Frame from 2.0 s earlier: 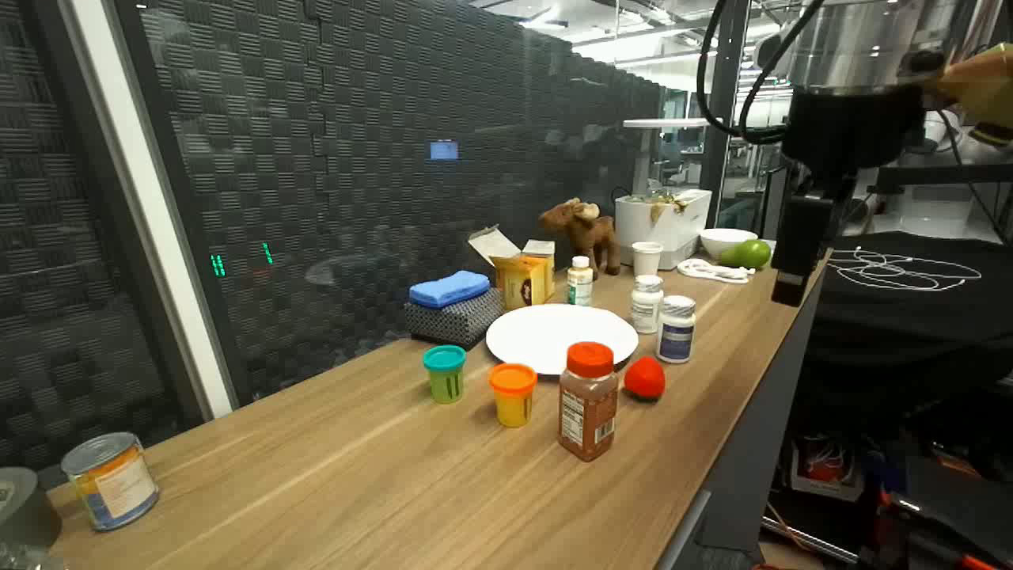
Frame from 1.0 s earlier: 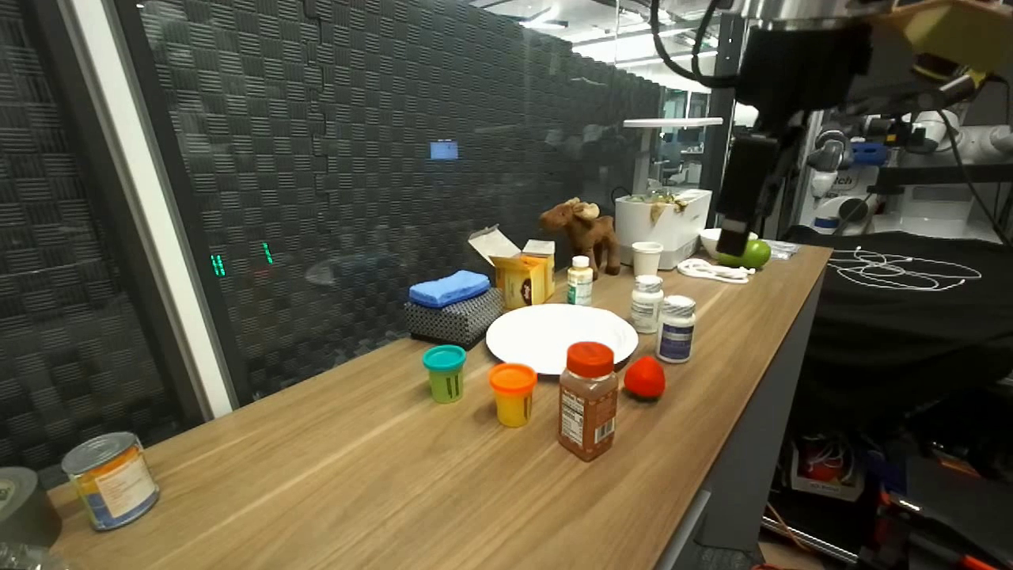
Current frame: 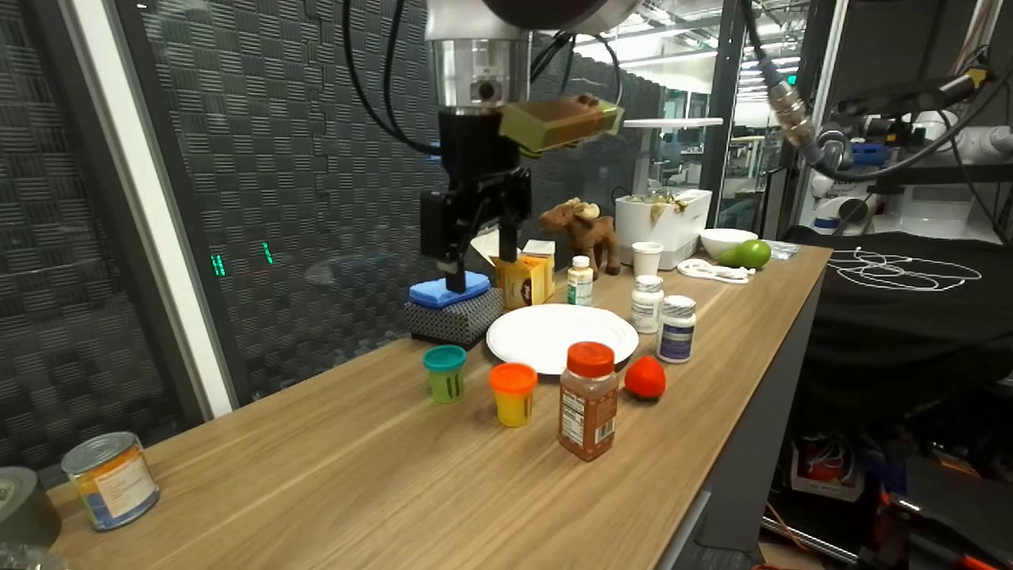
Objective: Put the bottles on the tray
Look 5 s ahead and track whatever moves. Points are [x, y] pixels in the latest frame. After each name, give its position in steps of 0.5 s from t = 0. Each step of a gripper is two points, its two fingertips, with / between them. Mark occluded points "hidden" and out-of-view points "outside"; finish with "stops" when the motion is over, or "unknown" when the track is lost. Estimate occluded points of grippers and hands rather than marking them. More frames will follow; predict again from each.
green tub with teal lid: [445, 374] [445, 374] [445, 374] [445, 374] [445, 374] [442, 374] [447, 345] [499, 306] [525, 314] [533, 327] [532, 328]
gripper: [507, 259]/[460, 288] [450, 299]/[399, 333] [455, 317]/[406, 353] [465, 334]/[418, 373] [468, 350]/[423, 391] [459, 365]/[429, 393] [461, 350]/[437, 370] [517, 297]/[493, 309] [544, 317]/[520, 325] [548, 331]/[524, 339] [550, 315]/[512, 326]

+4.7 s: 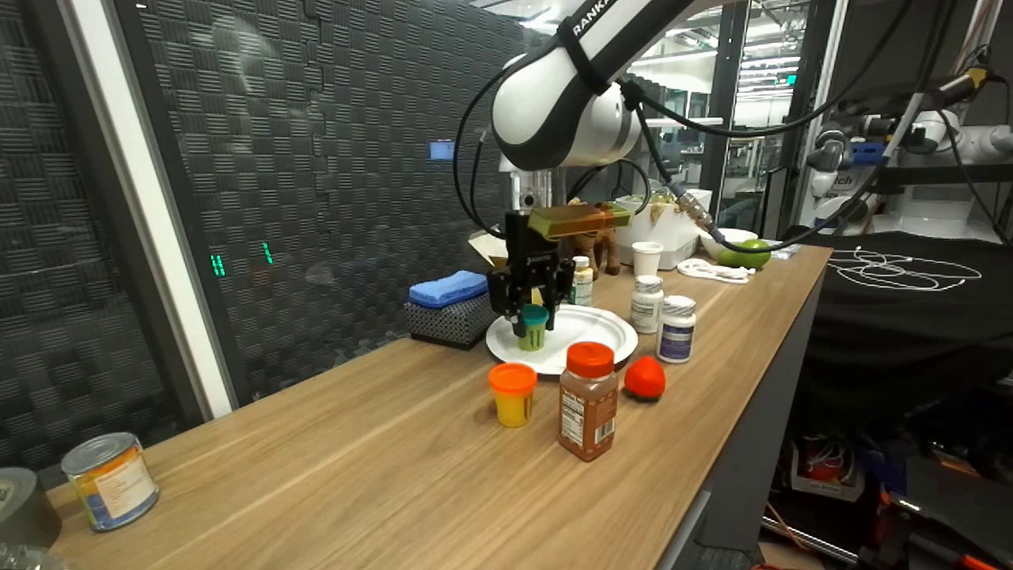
yellow tub with orange lid: [513, 394] [513, 394] [513, 394] [513, 394] [512, 395] [512, 395] [511, 396] [529, 368] [552, 329] [576, 291] [573, 289]
gripper: [547, 330]/[522, 339] [552, 297]/[505, 308] [536, 284]/[481, 296] [520, 315]/[461, 343] [536, 350]/[479, 387] [541, 361]/[485, 399] [531, 375]/[499, 398] [532, 345]/[499, 363] [570, 271]/[539, 281] [598, 270]/[567, 278] [588, 283]/[558, 290]

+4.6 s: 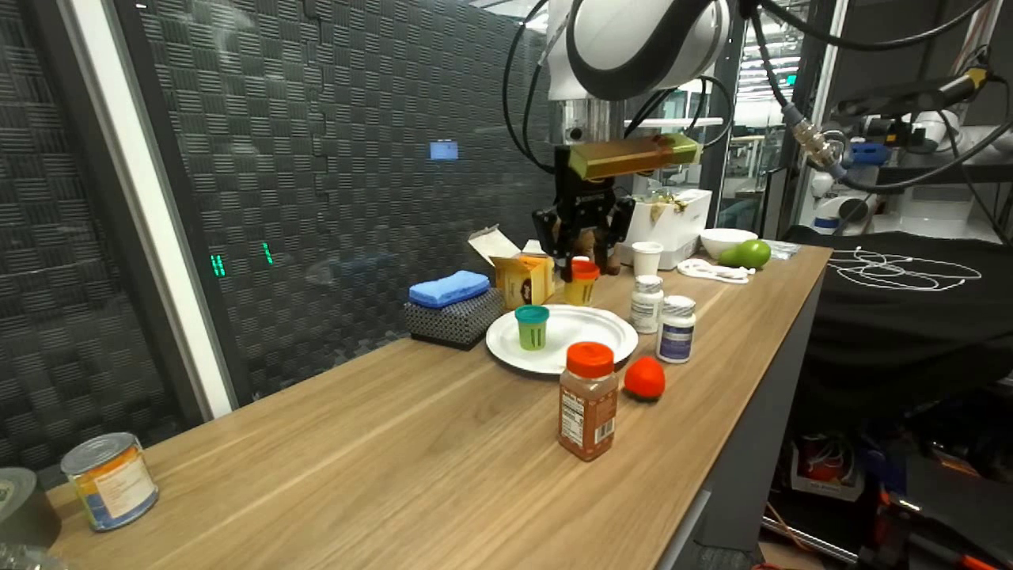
yellow tub with orange lid: [581, 283] [571, 291] [561, 298] [552, 305] stops
gripper: [599, 273]/[569, 280] [584, 285]/[555, 293] [576, 292]/[548, 299] [570, 294]/[541, 301] [568, 300]/[540, 306] [574, 292]/[531, 302] [567, 262]/[514, 271] [558, 266]/[495, 287] [587, 310]/[523, 347] [610, 325]/[548, 365] [611, 336]/[552, 374]

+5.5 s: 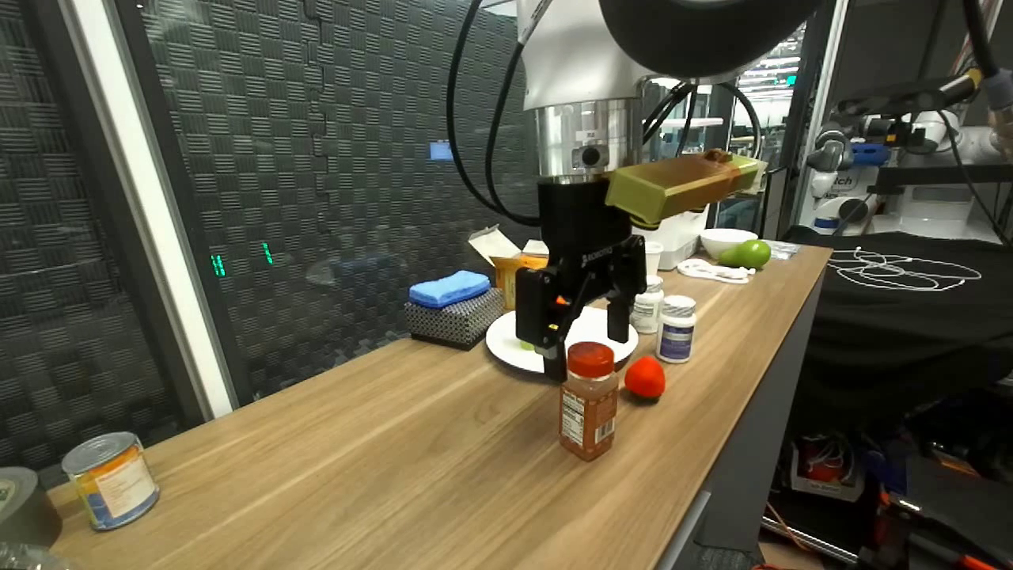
spice jar with red lid: [587, 401] [587, 400] [587, 397] [575, 305] [565, 271] [559, 288] [553, 305] [544, 320] [533, 328] stops
gripper: [615, 340]/[558, 376] [609, 361]/[571, 389] [603, 362]/[575, 383] [597, 274]/[566, 285] [584, 247]/[555, 254] [574, 284]/[546, 292] [574, 294]/[546, 303] [560, 296]/[533, 306] [548, 307]/[522, 317] [555, 299]/[513, 315] [564, 259]/[511, 276]

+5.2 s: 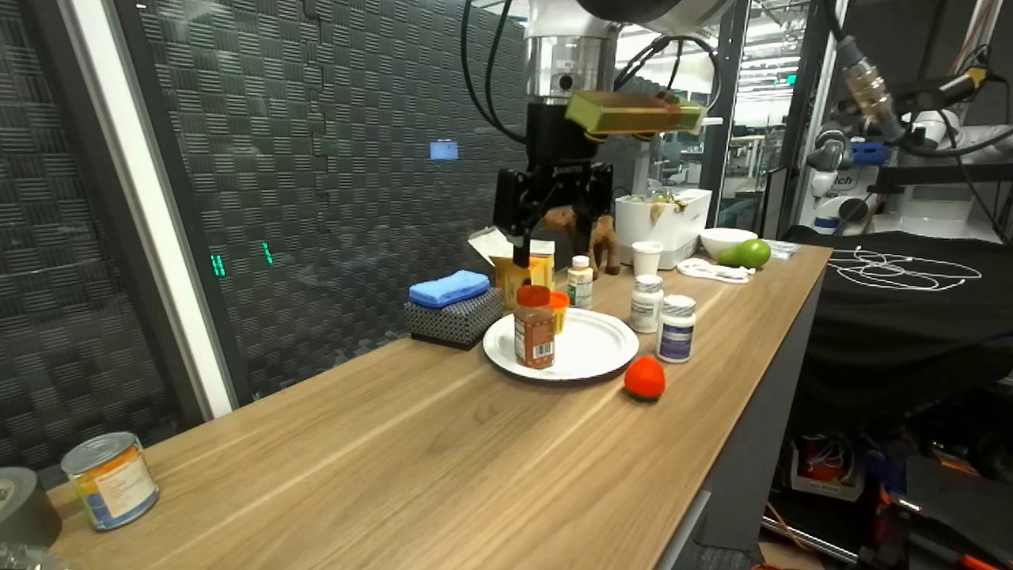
red toy strawberry: [644, 378] [644, 378] [644, 378] [644, 378] [644, 378] [643, 377] [632, 350] [621, 324] [607, 301] [585, 305] [582, 314]
gripper: [578, 252]/[524, 266] [628, 307]/[569, 322] [639, 344]/[581, 362] [652, 352]/[593, 371] [665, 351]/[604, 372] [671, 367]/[611, 389] [661, 383]/[627, 396] [657, 360]/[623, 371] [620, 305]/[589, 309] [598, 312]/[569, 317] [596, 320]/[568, 326]

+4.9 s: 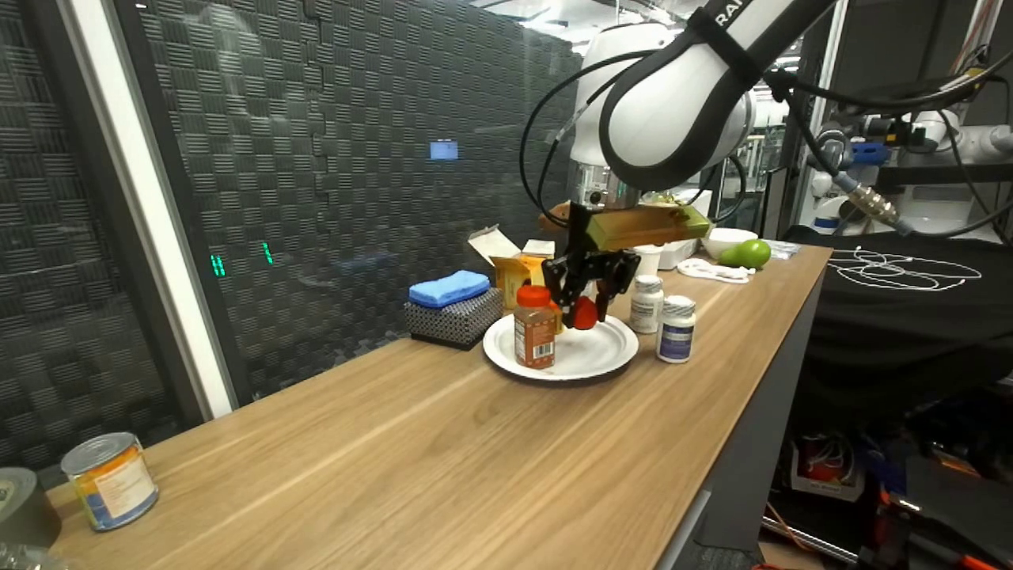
pill bottle with green label: [579, 283] [579, 283] [579, 283] [579, 283] [579, 283] [579, 283] [579, 283] [579, 283] [581, 281] [589, 273] [597, 265]
gripper: [597, 320]/[569, 326] [597, 317]/[565, 324] [599, 298]/[550, 308] [617, 255]/[568, 259] [622, 234]/[573, 235] [610, 237]/[562, 240] [599, 253]/[553, 258] [594, 266]/[563, 271] [590, 269]/[575, 271] [594, 252]/[578, 255] [604, 237]/[586, 241]

